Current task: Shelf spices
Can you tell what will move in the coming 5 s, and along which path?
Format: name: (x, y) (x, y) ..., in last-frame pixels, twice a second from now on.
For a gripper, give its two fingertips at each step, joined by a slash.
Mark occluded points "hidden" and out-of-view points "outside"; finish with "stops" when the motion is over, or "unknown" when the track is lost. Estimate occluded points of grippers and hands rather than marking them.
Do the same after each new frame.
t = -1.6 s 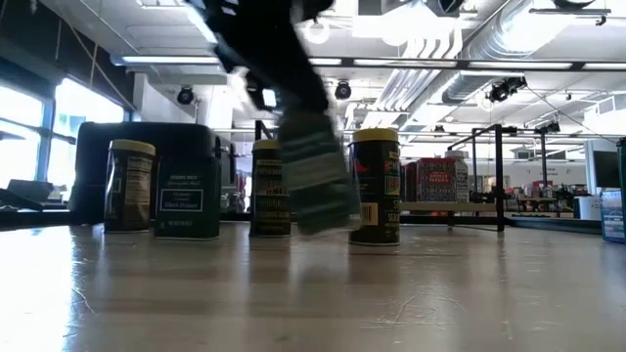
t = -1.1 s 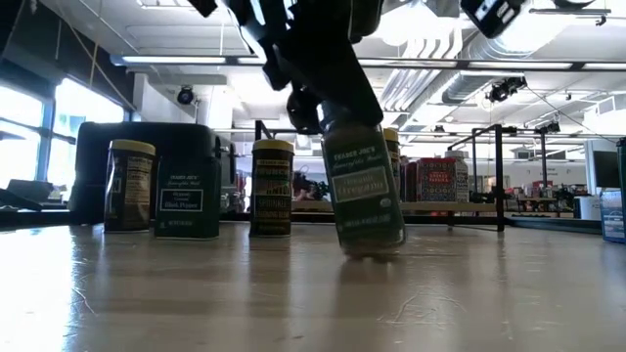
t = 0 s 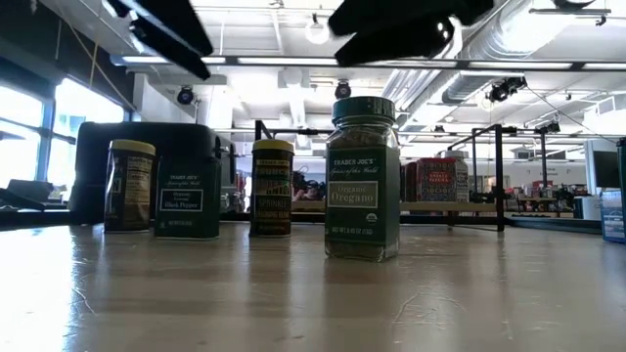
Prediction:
oregano jar with green lid: (363, 179) (363, 179) (363, 179) (366, 171) (384, 129) (401, 87) (394, 147) (394, 170) stops
robot's left gripper: (211, 77)/(212, 55) (181, 87)/(175, 57) (185, 84)/(182, 55) (186, 83)/(184, 55) (191, 78)/(189, 46) (242, 60)/(244, 32) (264, 65)/(275, 48) (272, 73)/(283, 60) stops
robot's right gripper: (327, 30)/(333, 58) (338, 72)/(361, 93) (332, 81)/(354, 104) (325, 117)/(349, 132) (325, 42)/(338, 66) (386, 57)/(381, 63) (380, 133)/(373, 135) (376, 145)/(371, 146) (379, 147)/(374, 147) (397, 123)/(394, 125) (390, 141)/(390, 141)

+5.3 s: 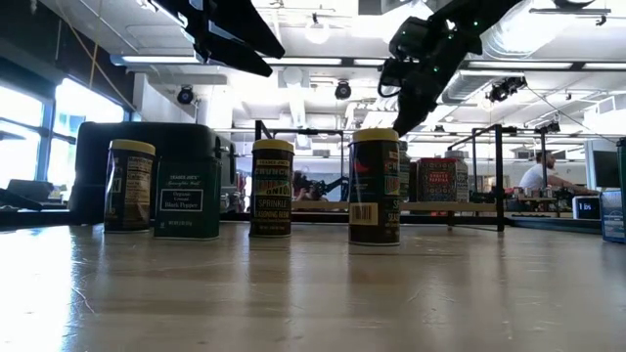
robot's right gripper: (391, 142)/(391, 142) (389, 139)/(389, 139) (386, 128)/(386, 128) (393, 143)/(393, 143) (398, 141)/(398, 141) (395, 123)/(395, 123) (400, 167)/(400, 167) (388, 171)/(388, 171) (369, 166)/(369, 166) (366, 177)/(366, 177) (350, 146)/(350, 146)

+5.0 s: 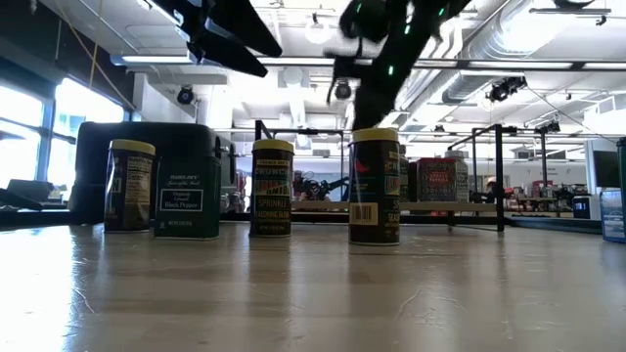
green black pepper tin: (187, 197) (187, 197) (187, 197) (187, 197) (187, 197) (204, 171) (274, 79) (326, 141) (352, 177) (360, 182) (360, 182)
robot's left gripper: (268, 74)/(281, 57) (272, 68)/(285, 51) (232, 60)/(234, 41) (207, 127)/(193, 120) (211, 176)/(187, 170) (210, 180)/(202, 178) (298, 46)/(298, 37) (348, 131)/(349, 131) (347, 169)/(348, 171) (354, 163)/(357, 166) (346, 124)/(348, 123)
robot's right gripper: (350, 146)/(350, 146) (369, 84)/(369, 84) (366, 61)/(366, 61) (399, 10)/(399, 10) (402, 9)/(402, 9) outside outside outside outside outside outside

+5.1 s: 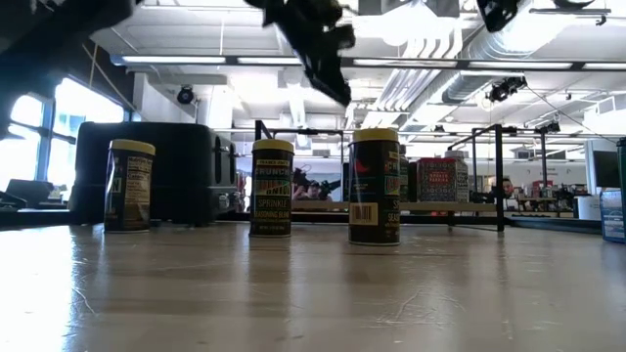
green black pepper tin: (624, 192) (624, 192) (624, 192) (609, 179) (491, 114) (368, 124) (357, 166) (363, 177) stops
robot's left gripper: (346, 109)/(348, 106) (330, 72)/(333, 66) (290, 71)/(295, 66) (289, 70)/(293, 65) (267, 64)/(269, 62) (242, 87)/(244, 87) stops
robot's right gripper: outside outside/(603, 24) outside/(609, 137) outside (485, 90)/(471, 94) (350, 106)/(348, 107) (351, 159)/(349, 158) (355, 162)/(353, 161) (353, 155)/(351, 153) (344, 141)/(341, 142) (361, 173)/(361, 173)

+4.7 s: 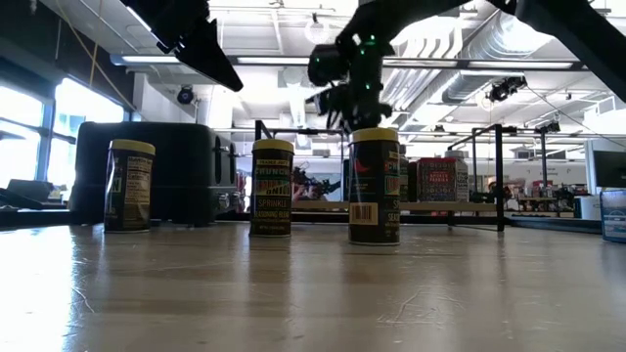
green black pepper tin: hidden hidden hidden hidden hidden hidden hidden (78, 174) (174, 186) (242, 196) (245, 197)
robot's left gripper: (241, 88)/(243, 89) (241, 87)/(243, 88) (241, 87)/(242, 88) (243, 72)/(244, 71) (17, 50)/outside outside outside outside (229, 192)/(220, 189) (270, 154)/(256, 131) (202, 77)/(196, 64)
robot's right gripper: (355, 164)/(354, 164) (361, 173)/(361, 173) (358, 173)/(358, 173) (351, 142)/(351, 142) (333, 64)/(333, 64) (340, 26)/(340, 26) (340, 26)/(340, 26) outside (384, 12)/(384, 12) outside (328, 19)/(312, 42)

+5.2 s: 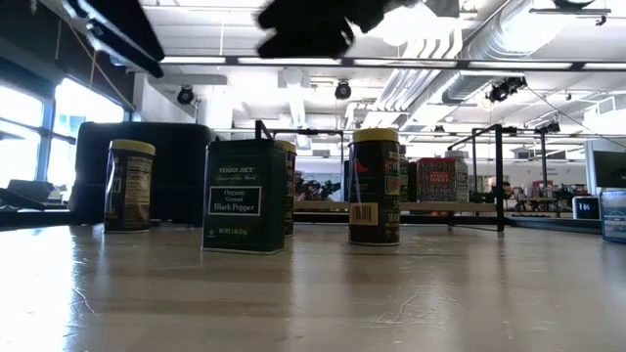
green black pepper tin: (245, 197) (245, 197) (243, 197) (287, 85) (347, 140) (365, 177) hidden hidden hidden hidden hidden
robot's left gripper: (167, 76)/(167, 61) (145, 84)/(141, 62) (146, 69)/(140, 43) (152, 81)/(147, 63) (182, 71)/(184, 53) (201, 81)/(211, 70) (208, 80)/(218, 67) (208, 81)/(217, 67) (210, 77)/(218, 67) (208, 83)/(214, 68) (206, 97)/(211, 83)
robot's right gripper: (262, 20)/(260, 49) (212, 124)/(241, 132) (223, 160)/(241, 166) (260, 41)/(264, 52) (338, 122)/(337, 123) (357, 163)/(356, 162) (355, 158)/(354, 155) (344, 72)/(340, 75) (406, 62)/(390, 80) (377, 69)/(354, 85) (384, 143)/(351, 147)

